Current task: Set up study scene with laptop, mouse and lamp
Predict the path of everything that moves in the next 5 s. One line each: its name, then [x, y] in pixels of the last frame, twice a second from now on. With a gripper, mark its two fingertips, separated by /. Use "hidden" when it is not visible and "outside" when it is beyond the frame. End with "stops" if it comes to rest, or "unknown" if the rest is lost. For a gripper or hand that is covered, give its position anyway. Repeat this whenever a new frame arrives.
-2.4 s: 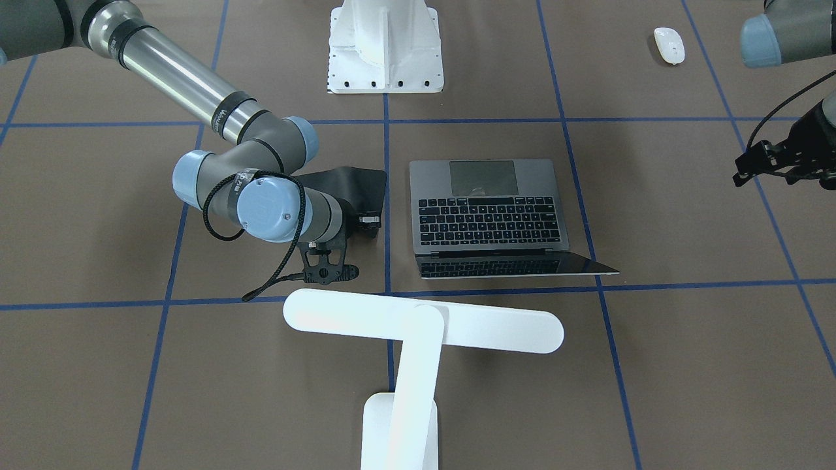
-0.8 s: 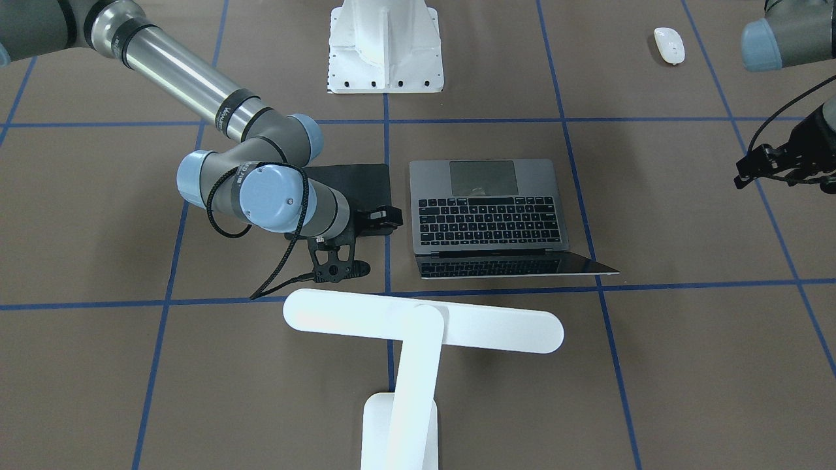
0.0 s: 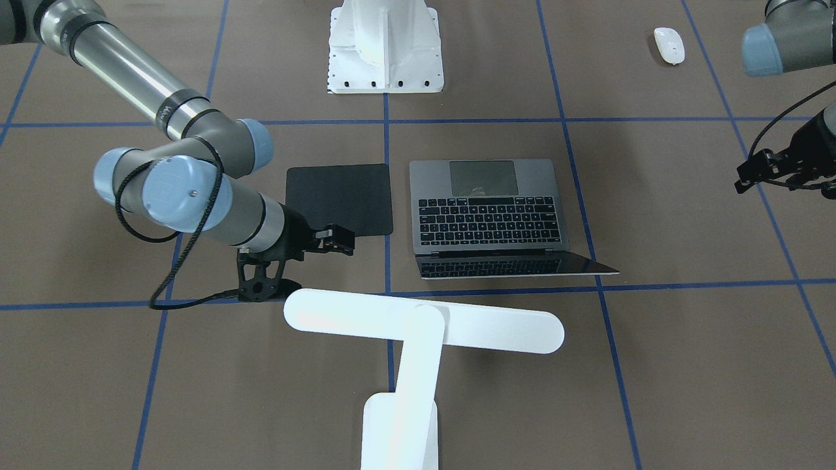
robot's left gripper: [788, 186]/[740, 188] [793, 169]/[746, 172] [790, 137]/[750, 141] [748, 119]/[712, 126] [733, 96]/[699, 102] [731, 74]/[698, 80] [709, 58]/[676, 65] [689, 47]/[656, 53] [689, 40]/[654, 45] [695, 37]/[659, 42] [697, 36]/[661, 41]
robot's right gripper: [350, 247]/[305, 253] [281, 265]/[234, 263] [211, 270]/[163, 267] [119, 250]/[66, 250] [40, 226]/outside [26, 209]/outside [25, 200]/outside stops

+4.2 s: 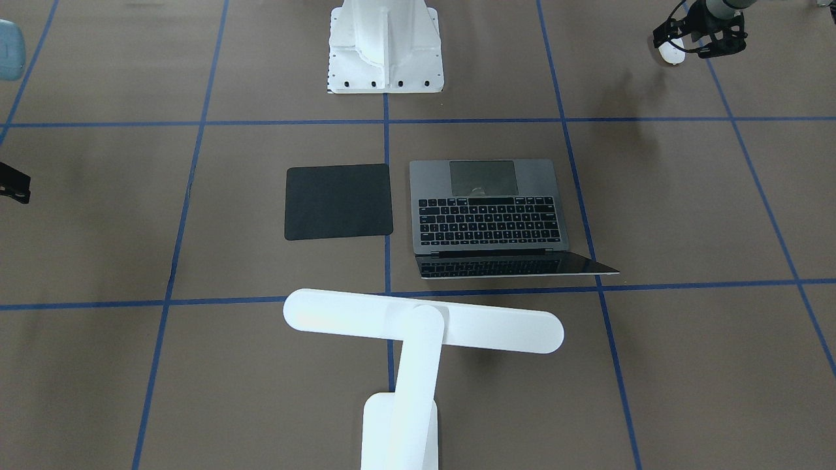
white computer mouse: [669, 46] [669, 46] [669, 46] [669, 46] [669, 46] [669, 46] [669, 46] [668, 46] [668, 46] [667, 46] [650, 39]
robot's left gripper: [691, 38]/[656, 44] [696, 36]/[660, 41] [697, 36]/[661, 40] [694, 37]/[659, 41] [692, 38]/[657, 42] [689, 41]/[653, 44] [690, 41]/[655, 44] [686, 40]/[652, 42] [682, 41]/[656, 42] [674, 41]/[652, 41] [658, 34]/[637, 34]

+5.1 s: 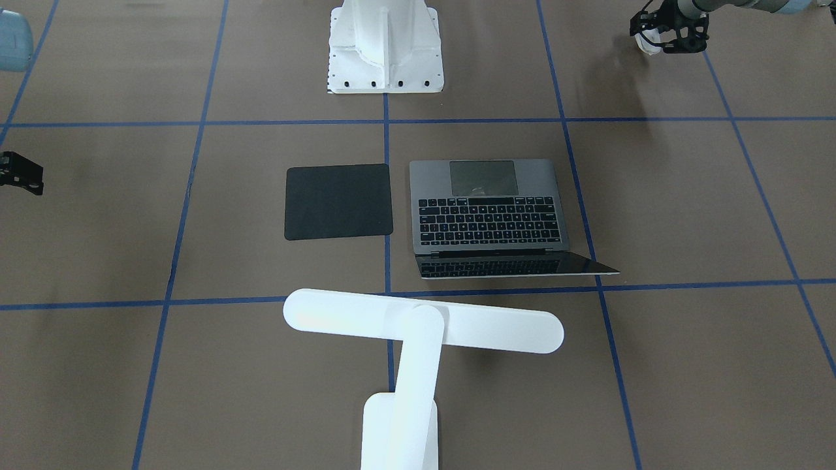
white computer mouse: [647, 38] [644, 34] [641, 31] [599, 50] [542, 77] [480, 100] [424, 124] [385, 155] [357, 179] [348, 192] [347, 197]
robot's left gripper: [654, 32]/[633, 32] [653, 18]/[632, 18] [650, 22]/[628, 23] [609, 47]/[586, 50] [552, 72]/[528, 77] [489, 87]/[462, 92] [434, 116]/[405, 121] [386, 148]/[357, 153] [370, 170]/[342, 175] [362, 183]/[333, 186] [363, 188]/[335, 191]
robot's right gripper: [38, 189]/outside [38, 190]/outside [40, 192]/outside [43, 194]/outside [42, 205]/outside [40, 207]/outside [39, 208]/outside stops

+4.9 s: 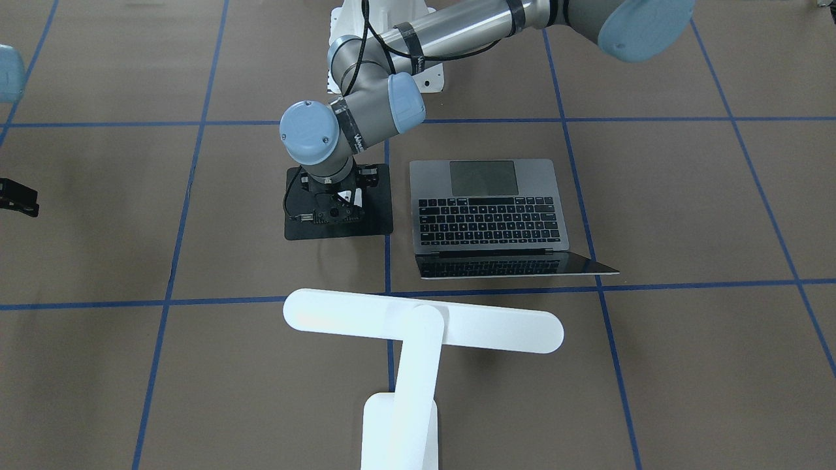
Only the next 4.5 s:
robot's left gripper: [363, 188]/[335, 191] [366, 184]/[327, 188] [372, 176]/[327, 179] [456, 154]/[410, 153] [551, 158]/[505, 155] [725, 181]/[673, 177] outside outside outside outside
robot's right gripper: [33, 210]/outside [32, 210]/outside [12, 215]/outside outside outside outside outside outside outside outside

